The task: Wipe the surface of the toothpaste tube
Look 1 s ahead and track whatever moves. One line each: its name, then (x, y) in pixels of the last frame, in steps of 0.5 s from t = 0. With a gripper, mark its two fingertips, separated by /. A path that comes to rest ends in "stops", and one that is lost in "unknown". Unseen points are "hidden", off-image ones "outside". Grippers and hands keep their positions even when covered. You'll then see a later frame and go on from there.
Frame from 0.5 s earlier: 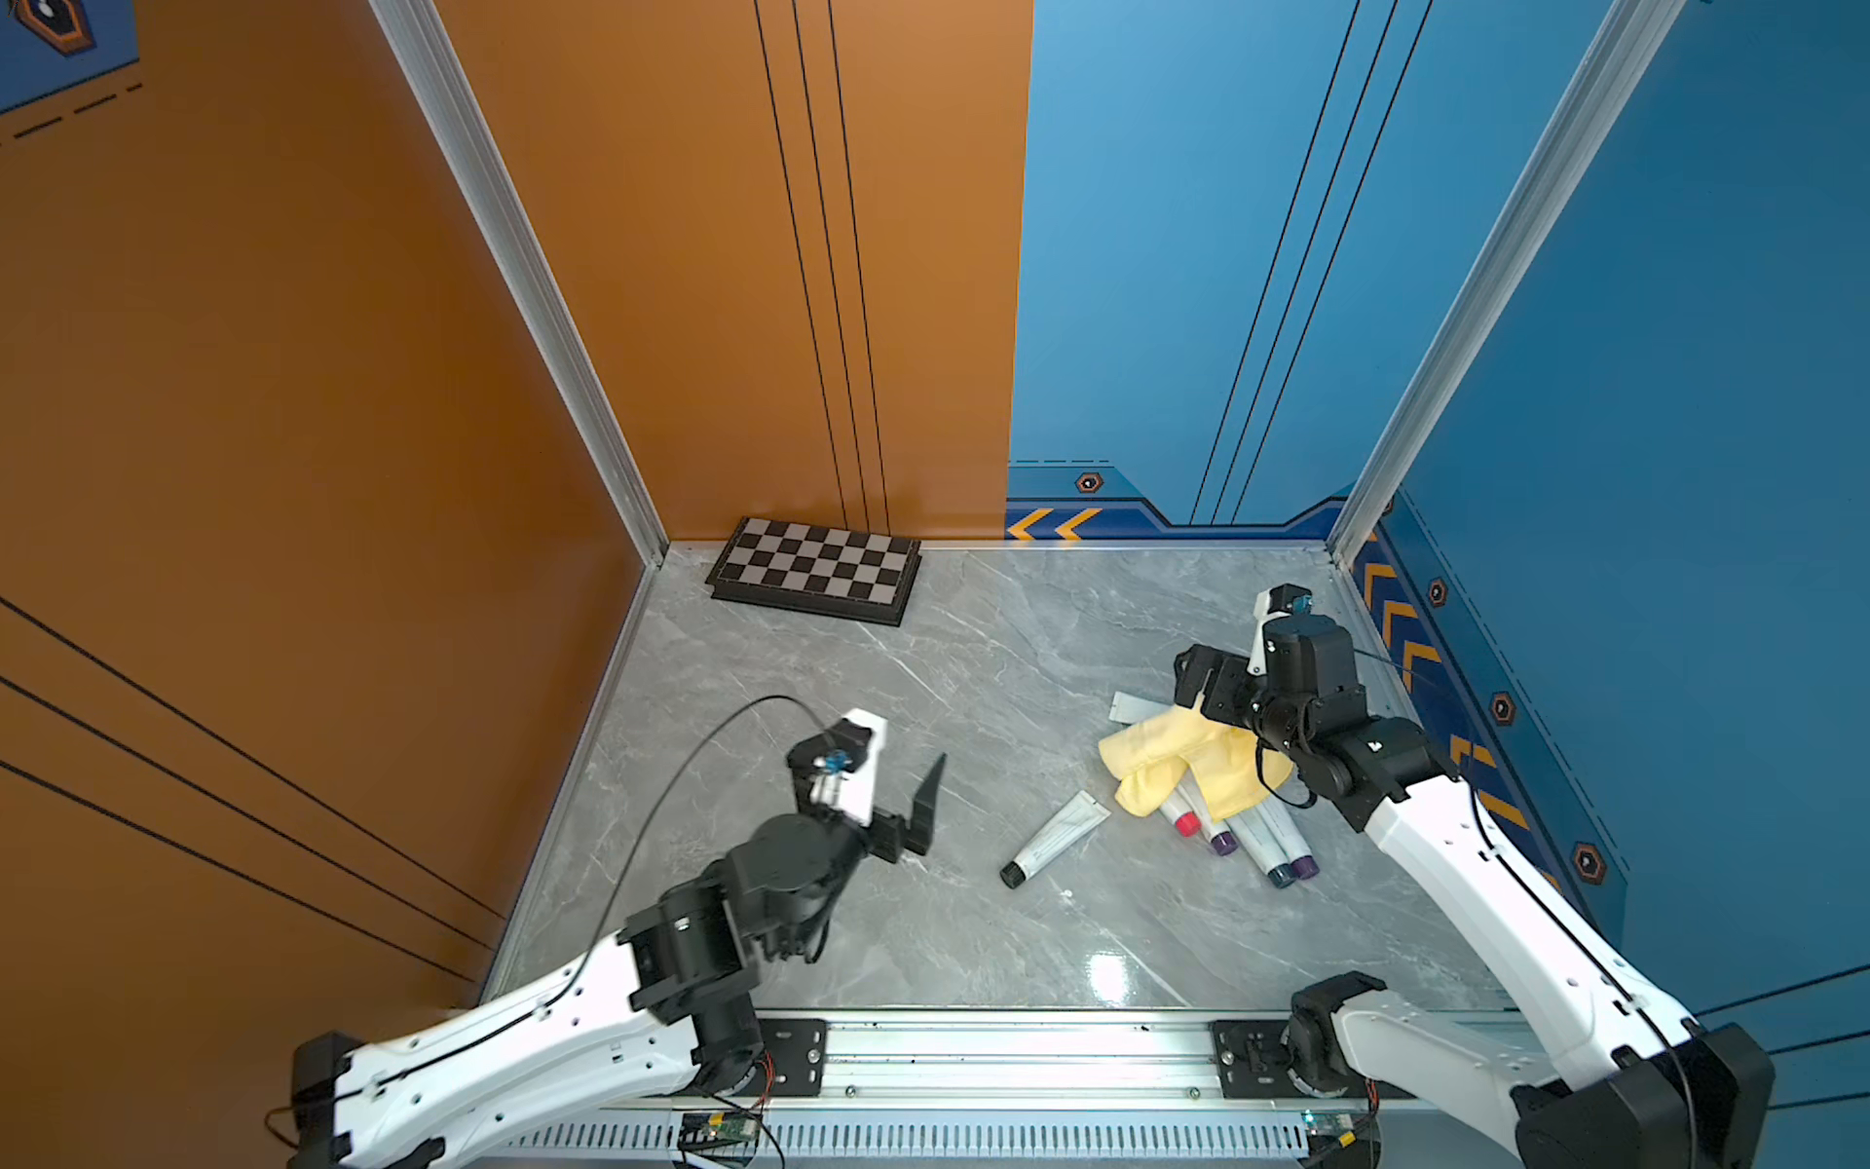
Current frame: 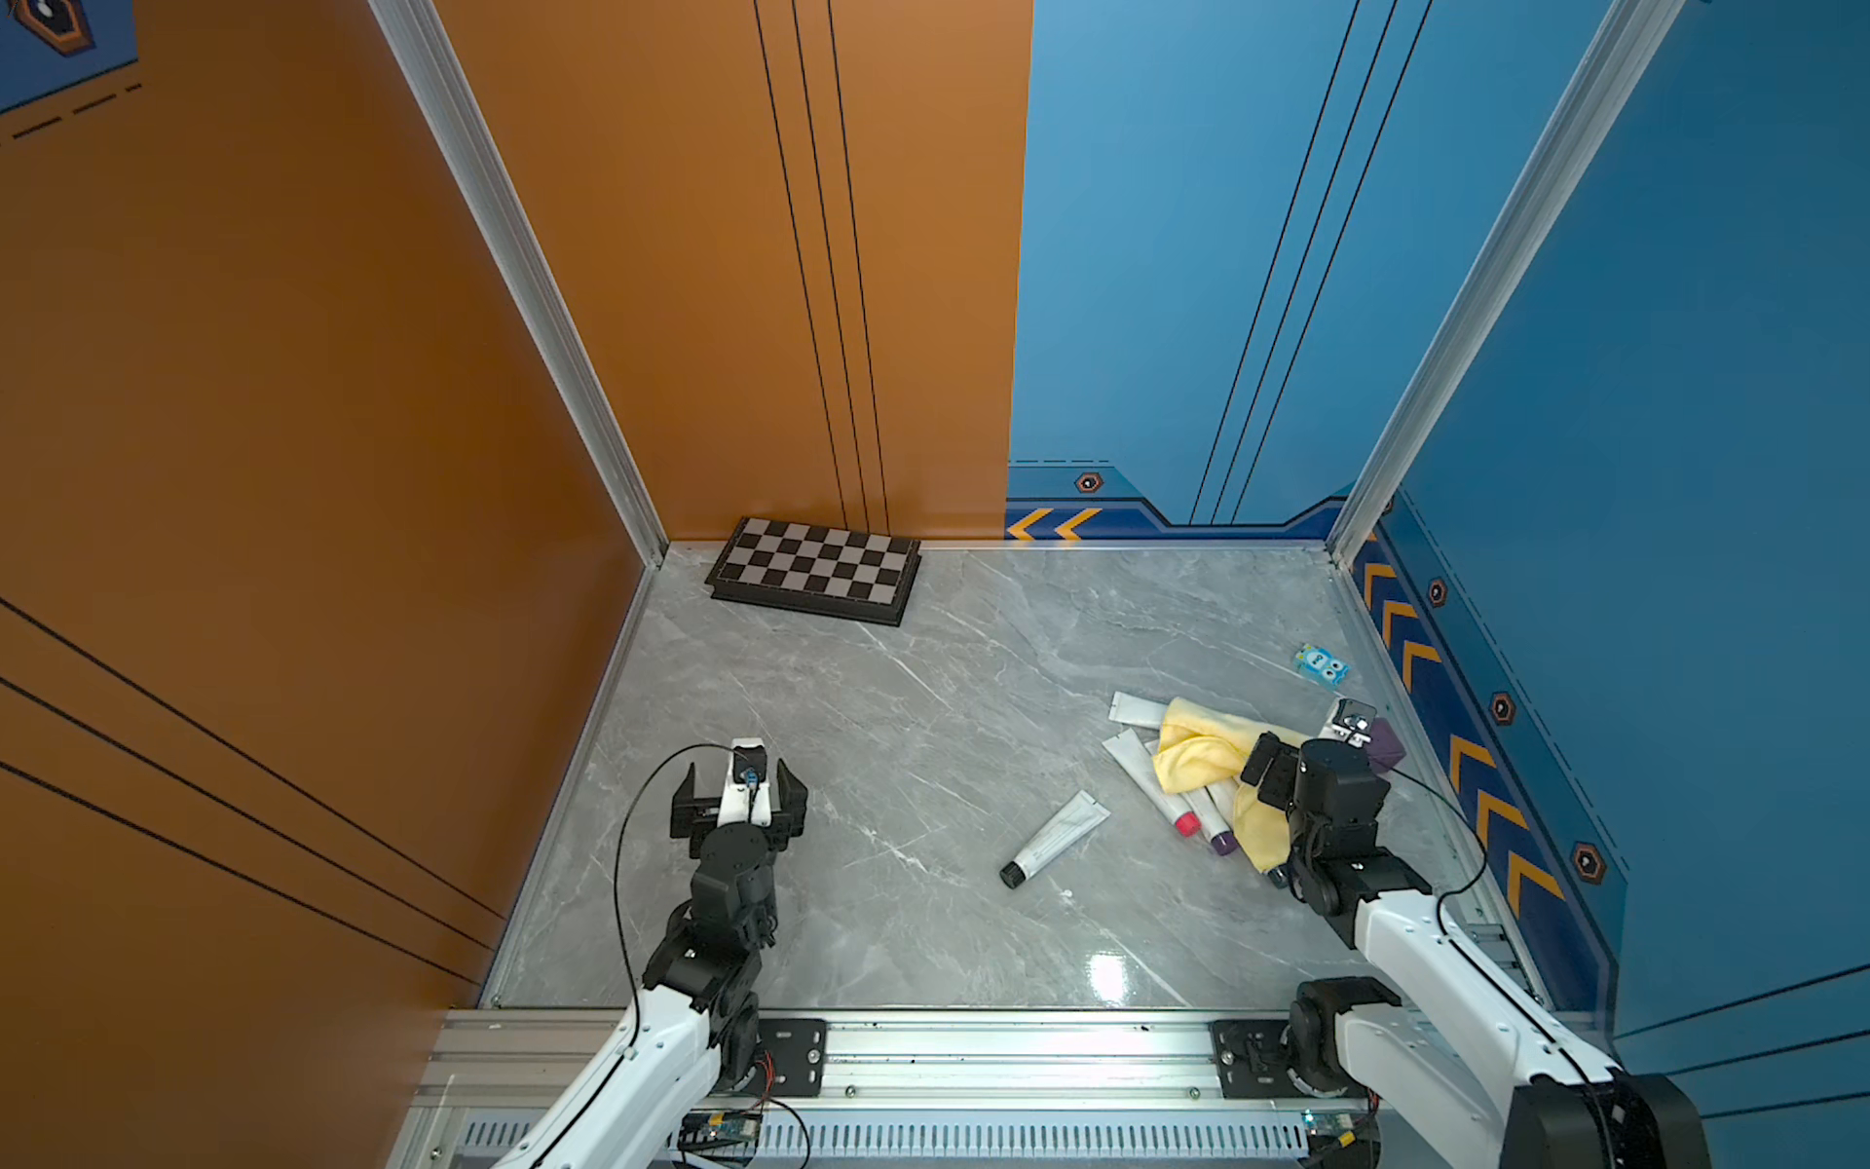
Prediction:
robot's left gripper: (698, 767)/(779, 765) (701, 734)/(775, 725) (716, 717)/(786, 709)
robot's right gripper: (1270, 736)/(1347, 766) (1259, 718)/(1332, 743) (1221, 697)/(1293, 707)

